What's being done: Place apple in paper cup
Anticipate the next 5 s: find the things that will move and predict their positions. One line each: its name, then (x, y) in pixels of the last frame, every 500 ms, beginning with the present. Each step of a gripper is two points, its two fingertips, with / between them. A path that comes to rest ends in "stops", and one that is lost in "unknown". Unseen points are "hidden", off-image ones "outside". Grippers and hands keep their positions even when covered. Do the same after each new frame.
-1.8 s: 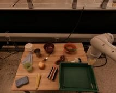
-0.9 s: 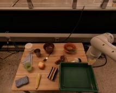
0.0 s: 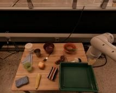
robot's right gripper: (89, 66)/(86, 55) (89, 66)/(86, 55) (86, 66)/(82, 55) (71, 64)/(67, 54) (59, 66)/(54, 56) (52, 68)/(46, 59) (52, 68)/(46, 59) (48, 65)/(43, 57) (44, 66)/(38, 59) (43, 67)/(37, 61) (43, 68)/(37, 63)

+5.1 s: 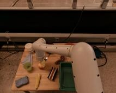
red-yellow apple: (41, 65) (41, 65) (41, 65) (41, 65) (40, 58) (40, 53) (39, 53) (38, 48) (34, 45) (31, 44) (28, 43)
robot's right gripper: (43, 68)/(37, 63) (43, 69)/(36, 64) (43, 68)/(38, 65) (41, 66)/(41, 66) (41, 61)/(40, 60) (41, 54)/(40, 54) (40, 54)/(40, 54) (38, 50)/(38, 50) (34, 47)/(34, 46) (31, 45)/(30, 45) (29, 45)/(27, 43)

